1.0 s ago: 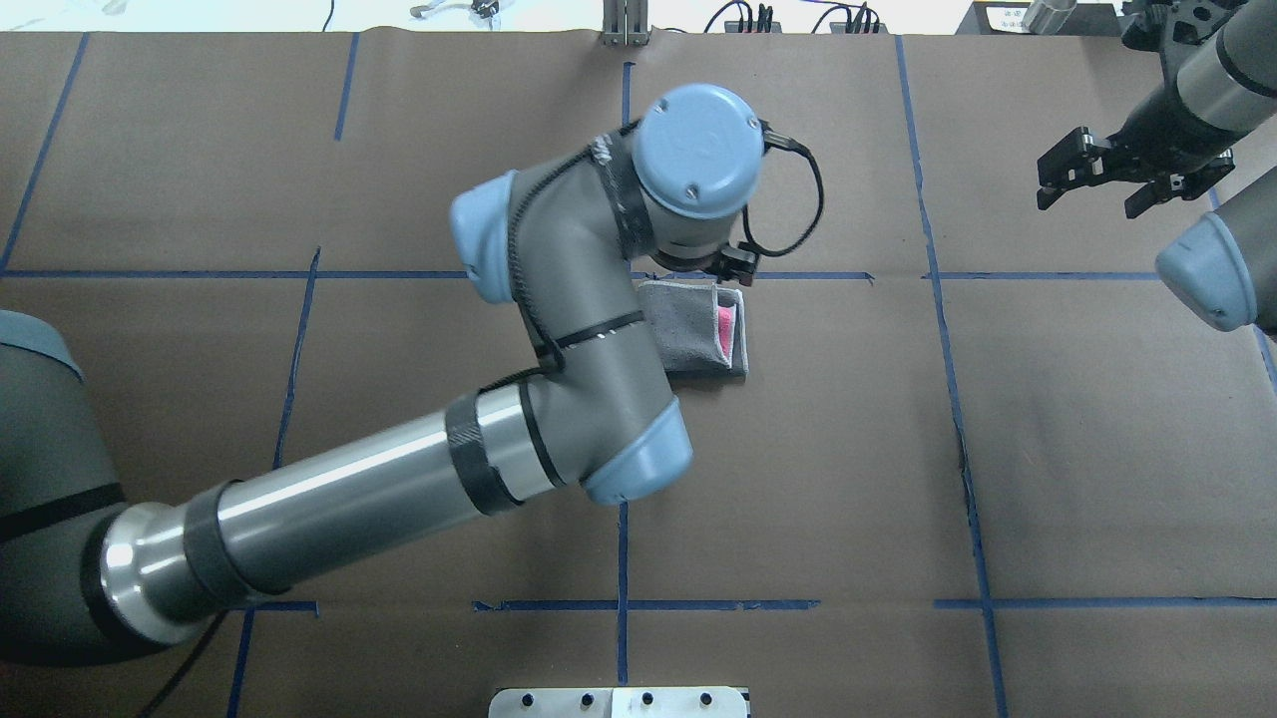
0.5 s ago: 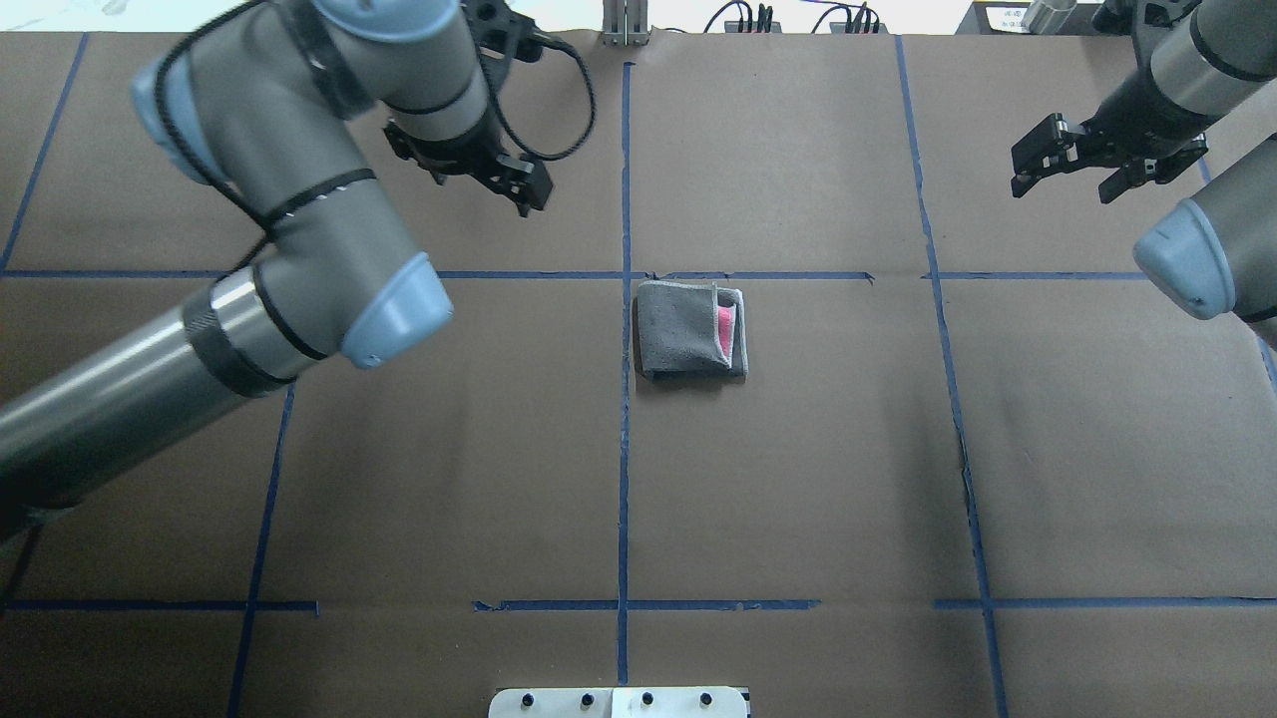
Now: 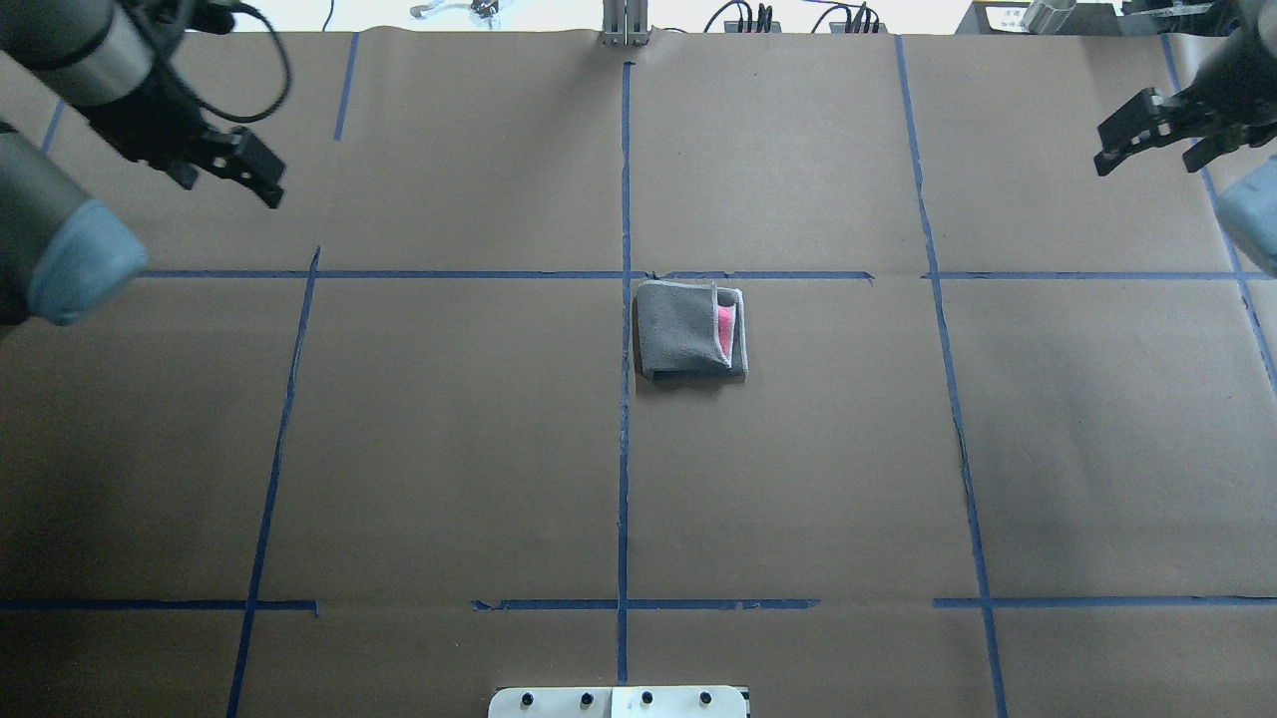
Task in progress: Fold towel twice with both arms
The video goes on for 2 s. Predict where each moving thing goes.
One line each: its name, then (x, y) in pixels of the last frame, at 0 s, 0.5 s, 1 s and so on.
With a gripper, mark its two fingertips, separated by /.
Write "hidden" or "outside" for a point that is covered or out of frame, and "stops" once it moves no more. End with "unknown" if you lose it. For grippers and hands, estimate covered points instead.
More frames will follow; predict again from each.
robot's left gripper: (202, 184)/(281, 202) outside/(65, 225) outside outside outside
robot's right gripper: (1099, 170)/(1182, 166) (1248, 180)/outside outside outside outside

